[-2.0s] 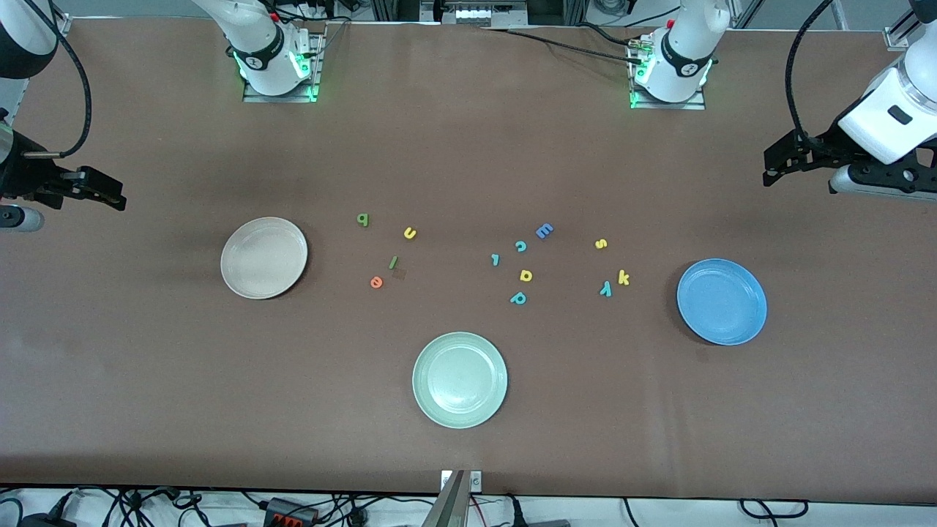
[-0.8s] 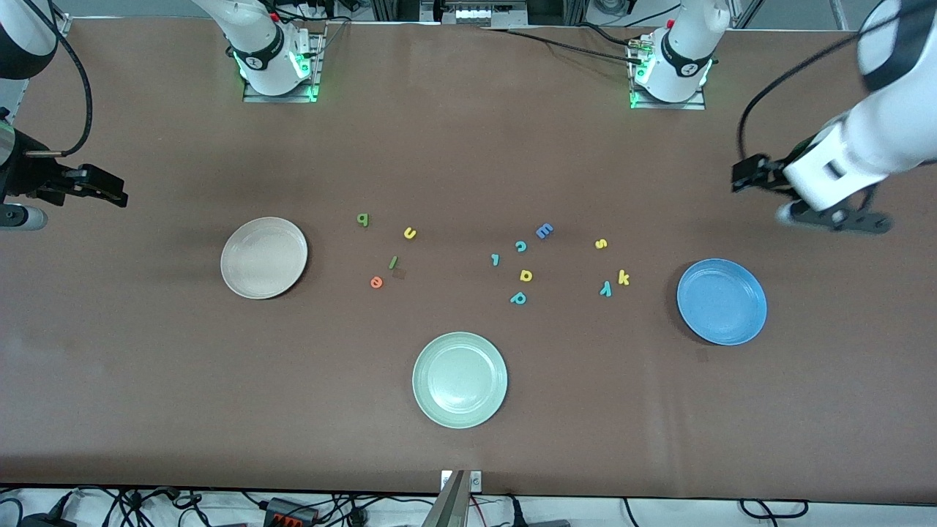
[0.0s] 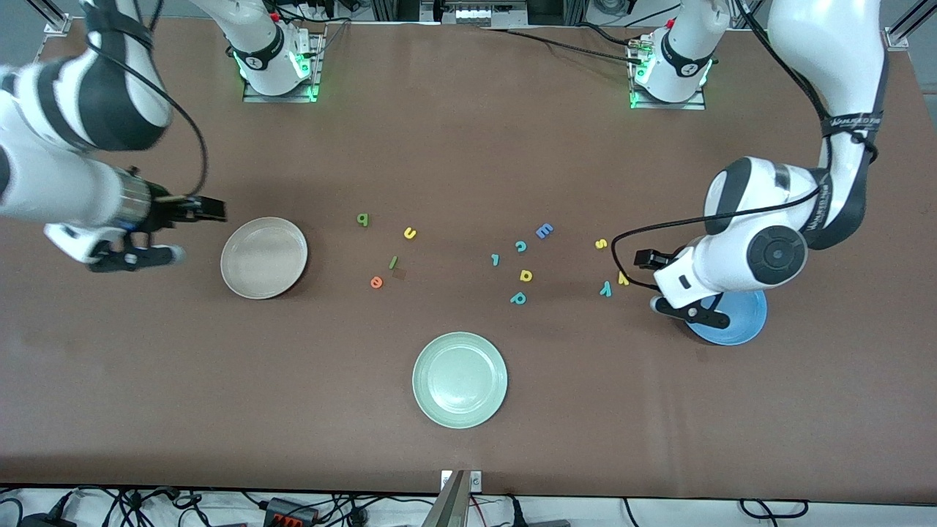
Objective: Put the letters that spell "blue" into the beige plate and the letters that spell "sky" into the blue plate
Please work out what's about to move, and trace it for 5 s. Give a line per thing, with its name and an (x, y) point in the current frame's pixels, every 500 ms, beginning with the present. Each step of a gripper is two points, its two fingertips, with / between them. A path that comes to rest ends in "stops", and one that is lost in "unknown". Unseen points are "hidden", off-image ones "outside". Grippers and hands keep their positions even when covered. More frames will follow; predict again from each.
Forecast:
green letter b: (363, 220) (363, 220) (363, 220) hidden hidden hidden hidden hidden hidden hidden (262, 263)
yellow letter k: (624, 277) hidden hidden hidden hidden hidden hidden hidden hidden (697, 287) (697, 287)
robot's left gripper: (644, 264)/(686, 275) (620, 269)/(659, 280) (607, 271)/(644, 280) (608, 275)/(633, 281) (616, 278)/(625, 280) (646, 273)/(656, 275) (698, 284)/(709, 287) (685, 282)/(709, 291) (618, 276)/(656, 289) (584, 278)/(622, 285) (588, 282)/(619, 287)
robot's right gripper: (171, 223)/(219, 217) (257, 233)/(298, 226) (321, 229)/(359, 224) (338, 223)/(374, 220) (346, 217)/(381, 215) (353, 218)/(373, 217) (356, 218)/(369, 218) (344, 234)/(355, 234) (256, 255)/(268, 254) (247, 263)/(268, 260) (308, 253)/(349, 249)

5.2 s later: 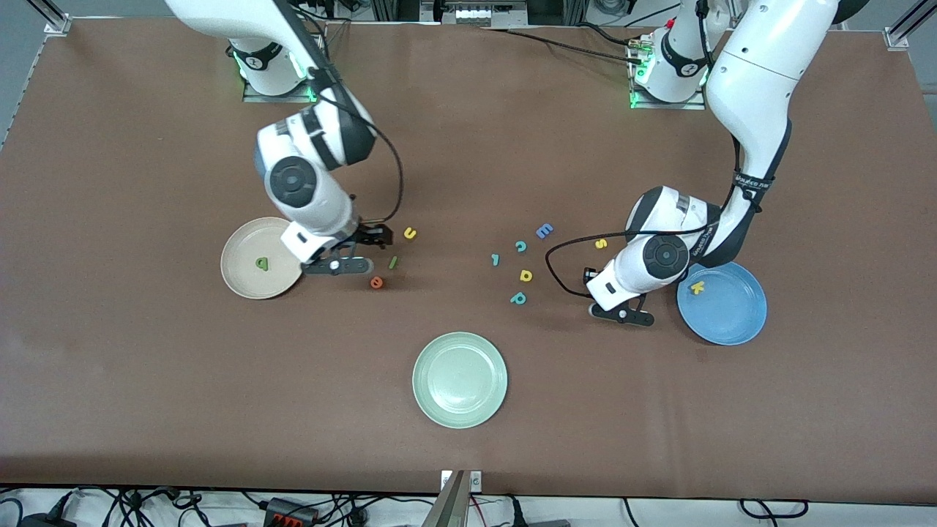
green letter l: (392, 262) hidden hidden hidden hidden hidden hidden hidden hidden (288, 253) (288, 253)
robot's left gripper: (592, 283)/(616, 288) (600, 288)/(613, 291) (609, 289)/(615, 290) (671, 289)/(676, 290) (720, 286)/(725, 288) (723, 274)/(742, 281) (663, 251)/(701, 262) (590, 231)/(629, 229) (587, 236)/(617, 236) (590, 244)/(614, 244) (599, 247)/(615, 248)
robot's right gripper: (341, 246)/(381, 245) (372, 254)/(407, 262) (385, 253)/(409, 262) (388, 258)/(400, 262) (392, 263)/(396, 265) (339, 266)/(343, 267) (274, 252)/(278, 253) (270, 249)/(285, 251) (337, 236)/(374, 245) (392, 225)/(425, 238) (397, 224)/(423, 237)

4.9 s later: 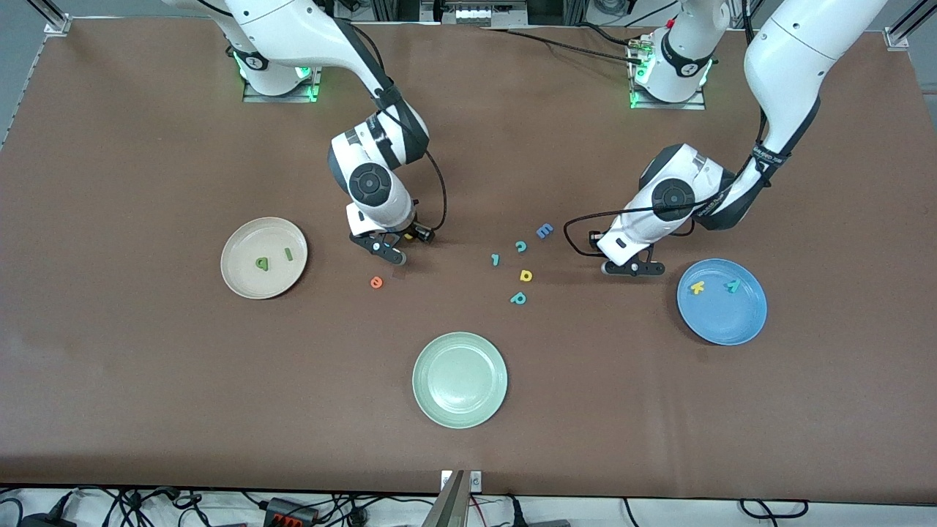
robot's left gripper: (599, 247)/(615, 248) (602, 248)/(613, 248) (600, 248)/(613, 247) (599, 247)/(613, 247) (601, 245)/(612, 245) (611, 238)/(622, 237) (666, 264)/(678, 266) (704, 294)/(715, 300) (700, 297)/(726, 313) (688, 283)/(730, 301) (701, 263)/(753, 272)
robot's right gripper: (396, 224)/(423, 238) (406, 225)/(420, 233) (407, 226)/(419, 232) (407, 227)/(420, 234) (404, 232)/(417, 239) (405, 233)/(417, 240) (409, 234)/(417, 238) (385, 251)/(394, 255) (298, 257)/(309, 259) (264, 247)/(275, 248) (255, 248)/(283, 250)

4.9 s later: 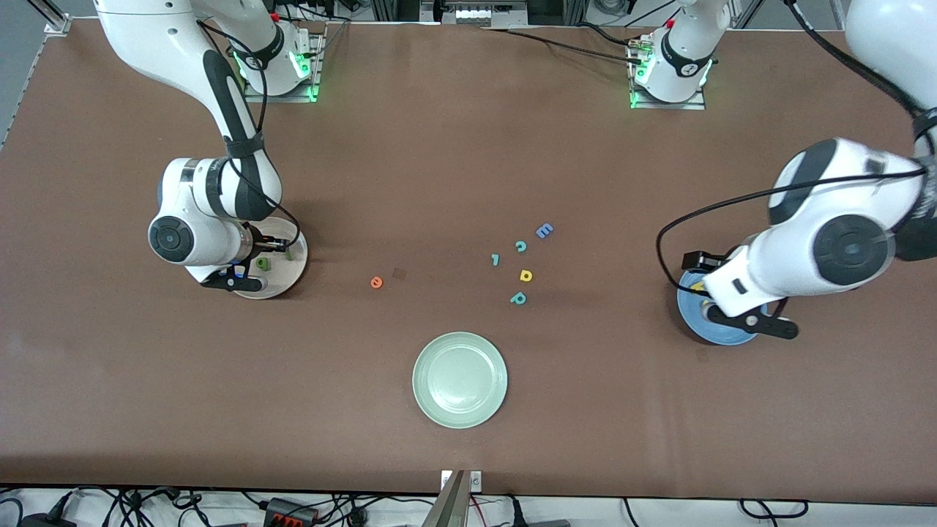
robot's left gripper: (694, 267)/(744, 277) (737, 245)/(793, 249) (777, 212)/(835, 217) (777, 197)/(835, 202) (769, 193)/(827, 199) stops
robot's right gripper: (260, 244)/(281, 246) (259, 277)/(299, 278) (314, 296)/(354, 291) (345, 299)/(383, 290) (364, 299)/(399, 287) (368, 290)/(399, 280) (367, 283)/(396, 274) (371, 282)/(392, 276) (373, 283)/(387, 278) (369, 285)/(380, 282) (311, 273)/(324, 272)

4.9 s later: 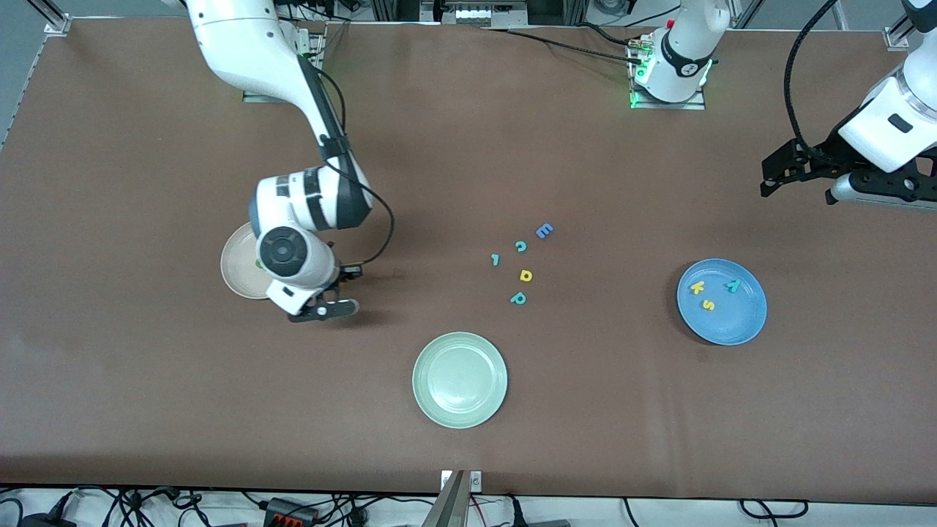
robot's right gripper: (330, 280)/(342, 278) (268, 245)/(280, 244) (245, 240)/(256, 238) (235, 245)/(260, 242) (200, 249)/(242, 241) (182, 257)/(230, 256) (94, 255)/(148, 256) (51, 240)/(107, 240) (50, 231)/(106, 232) (53, 222)/(110, 223) (53, 220)/(109, 221)

